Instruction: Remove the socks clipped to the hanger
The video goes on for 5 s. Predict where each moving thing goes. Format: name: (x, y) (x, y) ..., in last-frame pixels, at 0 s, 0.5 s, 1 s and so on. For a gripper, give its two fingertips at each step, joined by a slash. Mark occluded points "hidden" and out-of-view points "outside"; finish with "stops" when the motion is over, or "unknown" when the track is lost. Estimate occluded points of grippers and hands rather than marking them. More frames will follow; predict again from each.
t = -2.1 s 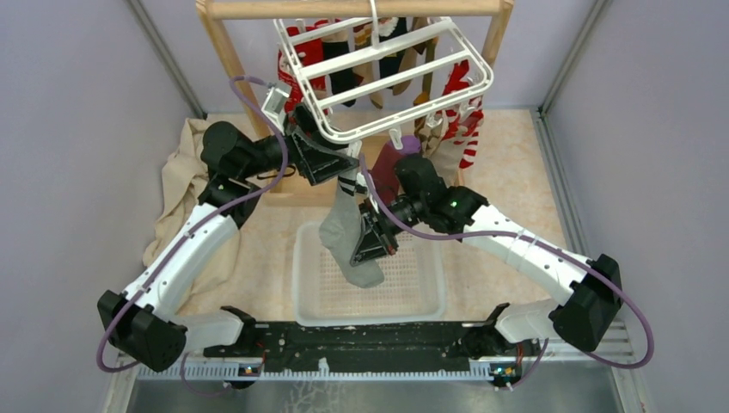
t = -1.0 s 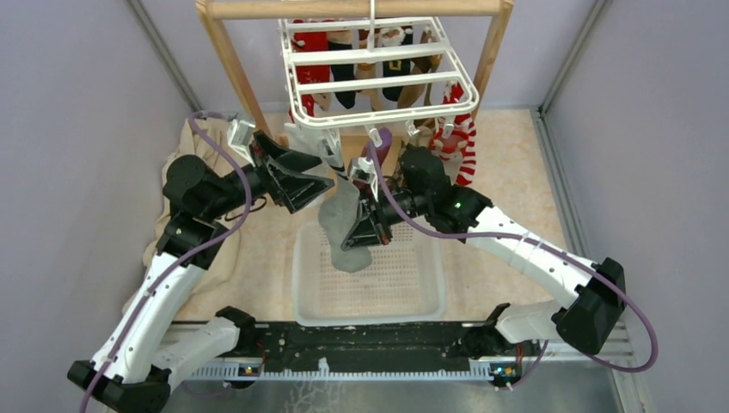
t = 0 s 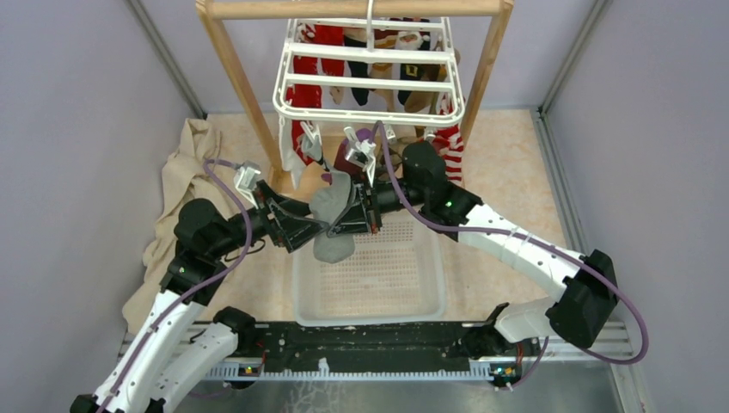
grey sock with black stripes: (331, 211) (333, 214) (333, 200) (333, 200) (333, 201) (330, 201) (326, 198) (346, 204) (367, 208) (375, 210) (378, 212)
purple sock with orange toe: (353, 169) (363, 171) (362, 172) (368, 175) (369, 183) (363, 190) (358, 192) (375, 188) (407, 184) (421, 180) (416, 178)
robot's left gripper: (316, 207)/(327, 222) (327, 208)/(330, 214) (330, 212)/(330, 212) (330, 212)/(330, 212) (330, 210)/(330, 210) (331, 209)/(331, 209) (332, 212)/(332, 212) (345, 222)/(345, 222) (374, 227)/(374, 227) (375, 230)/(375, 230) (378, 233)/(378, 233)
robot's right gripper: (327, 232)/(327, 232) (328, 238)/(328, 238) (333, 237)/(335, 230) (345, 215)/(354, 200) (338, 161)/(351, 146) (322, 150)/(337, 134) (326, 148)/(342, 133) (340, 153)/(355, 137) (361, 165)/(376, 148) (366, 162)/(380, 144) (379, 165)/(393, 145)

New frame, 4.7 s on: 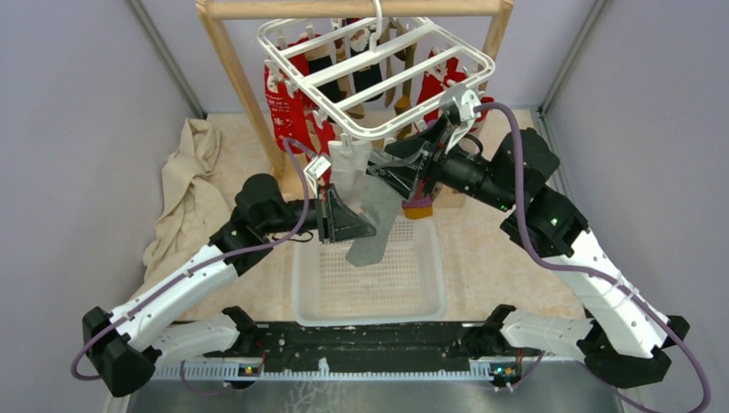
grey sock with black stripes: (377, 212) (378, 211) (377, 210) (379, 211) (378, 220) (376, 222) (379, 211) (379, 197) (380, 191) (382, 189) (389, 189)
purple sock with orange toe: (419, 177) (414, 179) (404, 183) (403, 183) (395, 187) (396, 187) (413, 185) (415, 186) (409, 183) stops
robot's left gripper: (376, 231)/(376, 231) (379, 235)/(379, 235) (380, 236)/(380, 236) (384, 237)/(384, 237) (388, 241)/(388, 242) (392, 238)/(392, 238) (385, 223)/(385, 223) (385, 212)/(385, 212) (386, 203)/(386, 203) (390, 198)/(390, 198) (405, 191)/(405, 191)
robot's right gripper: (371, 165)/(385, 146) (393, 150)/(407, 134) (381, 150)/(388, 136) (375, 153)/(380, 139) (362, 157)/(368, 142) (363, 157)/(374, 145) (383, 172)/(396, 161) (398, 178)/(415, 170) (411, 143)/(430, 137) (400, 212)/(414, 204) (398, 231)/(411, 219)

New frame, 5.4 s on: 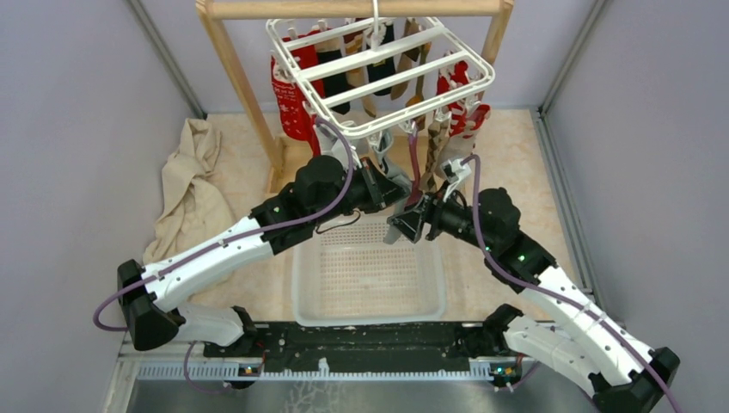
robot's left gripper: (409, 190)/(409, 190) (408, 190)/(411, 189) (384, 198)/(399, 194) (372, 186)/(387, 183) (364, 179)/(377, 178) (368, 162)/(382, 163) (380, 151)/(398, 155) (381, 151)/(403, 158) (357, 150)/(391, 165) (362, 145)/(395, 165) (378, 141)/(413, 160)
robot's right gripper: (388, 218)/(403, 208) (392, 211)/(393, 210) (397, 213)/(398, 212) (391, 220)/(392, 220) stops

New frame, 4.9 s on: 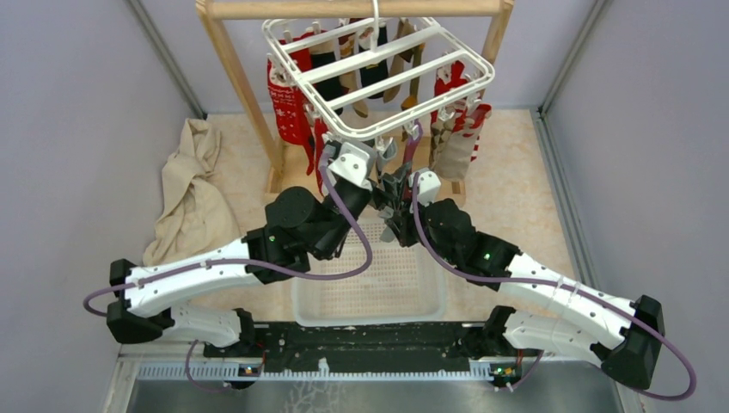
grey sock with black stripes: (387, 191) (387, 191) (385, 191) (384, 191) (384, 191) (385, 194) (386, 195) (383, 193) (380, 224) (384, 249) (371, 270)
robot's left gripper: (377, 141)/(412, 160) (367, 132)/(408, 150) (351, 138)/(395, 156) (359, 141)/(403, 160) (357, 133)/(402, 150) (348, 112)/(393, 125) (362, 115)/(398, 126) (371, 118)/(388, 124) (371, 120)/(377, 122) (364, 123)/(378, 128) (361, 150)/(390, 161)
robot's right gripper: (387, 218)/(388, 218) (386, 218)/(387, 218) (386, 218)/(387, 218) (386, 219)/(387, 218) (387, 219)/(387, 218) (387, 219)/(388, 218) (387, 220)/(388, 219) (386, 222)/(387, 221) (386, 227)/(387, 227) (387, 248)/(387, 248) (385, 272)/(403, 261)

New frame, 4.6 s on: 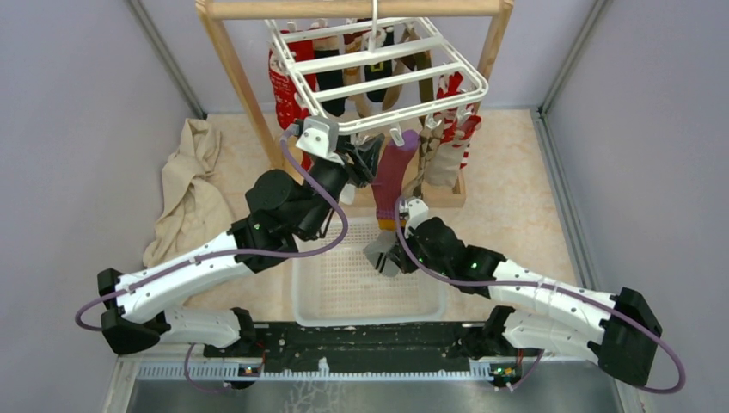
grey sock with black stripes: (385, 253) (367, 274) stops
robot's left gripper: (361, 126)/(383, 133) (363, 154)/(394, 167) (392, 202)/(428, 226) (390, 256)/(423, 285) (346, 270)/(376, 289) (324, 263)/(353, 280) (325, 265)/(355, 283) (347, 261)/(378, 277) (322, 215)/(353, 223) (322, 220)/(352, 228) (327, 209)/(357, 218)
robot's right gripper: (388, 253)/(389, 253) (385, 274)/(408, 261) (391, 273)/(416, 257) (393, 280)/(418, 265) (382, 278)/(409, 267) (379, 265)/(407, 258) (374, 254)/(403, 246) (370, 229)/(400, 220) (361, 207)/(395, 197) (367, 195)/(398, 189) (384, 190)/(385, 190)

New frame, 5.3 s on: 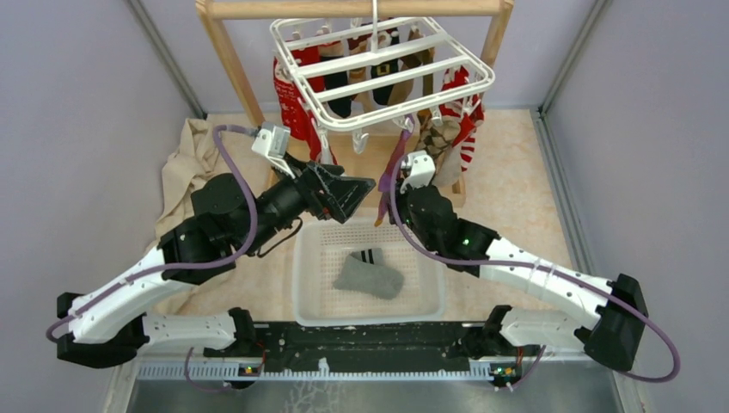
purple sock with orange toe: (391, 175) (390, 192) (388, 198) (386, 200) (386, 201) (385, 202) stops
robot's left gripper: (344, 168)/(373, 179) (372, 147)/(406, 160) (369, 134)/(404, 143) (376, 133)/(410, 140) (376, 131)/(411, 141) (382, 134)/(420, 148) (383, 135)/(425, 150) (386, 127)/(427, 143) (378, 129)/(405, 139) (378, 126)/(401, 133) (383, 124)/(407, 132)
robot's right gripper: (385, 194)/(386, 193) (384, 214)/(384, 214) (382, 225)/(383, 224) (380, 226)/(380, 226) (379, 227)/(380, 227) (378, 229)/(379, 228) (379, 230)/(380, 230) stops

